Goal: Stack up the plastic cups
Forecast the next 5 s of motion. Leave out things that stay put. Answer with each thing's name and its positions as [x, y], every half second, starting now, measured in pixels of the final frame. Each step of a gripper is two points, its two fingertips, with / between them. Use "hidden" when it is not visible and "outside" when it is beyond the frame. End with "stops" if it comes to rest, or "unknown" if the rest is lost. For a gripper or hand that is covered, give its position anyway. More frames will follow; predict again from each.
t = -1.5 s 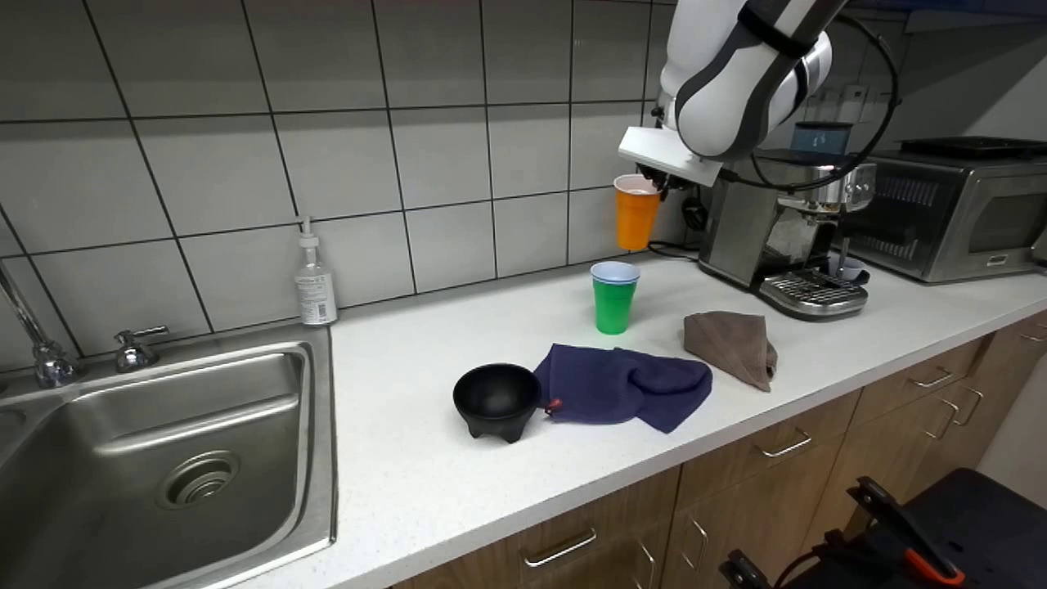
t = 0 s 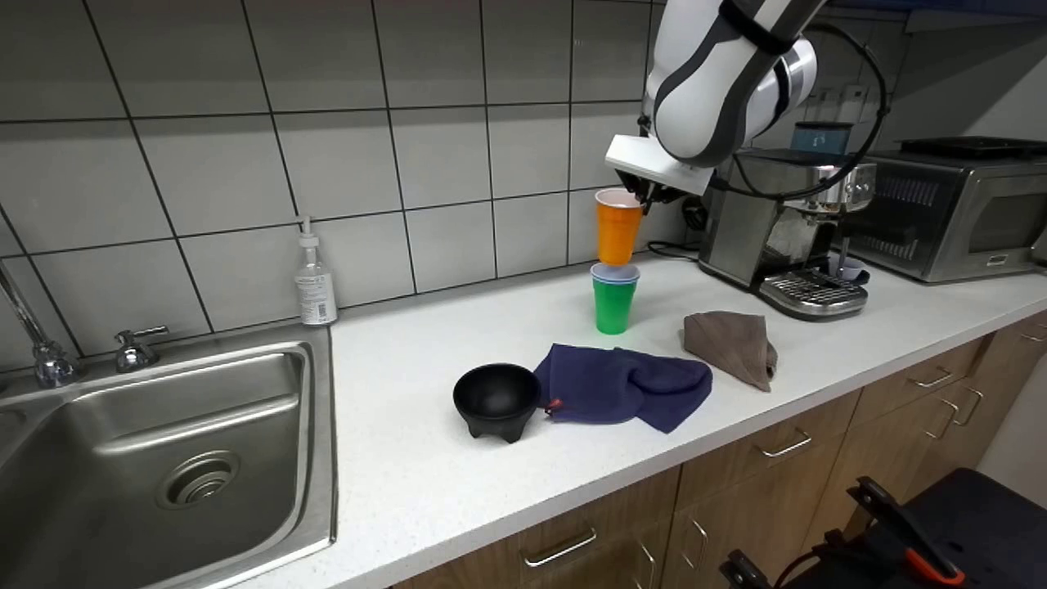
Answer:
orange plastic cup: [618, 226] [618, 235] [620, 240] [620, 243] [613, 290] stops
gripper: [645, 211]/[642, 211] [645, 219]/[642, 219] [646, 223]/[643, 222] [647, 226]/[644, 225] [654, 228]/[636, 224] [669, 226]/[623, 216] [670, 223]/[621, 213] [667, 213]/[617, 205] [667, 207]/[615, 201] [672, 198]/[619, 194] [676, 187]/[624, 184]

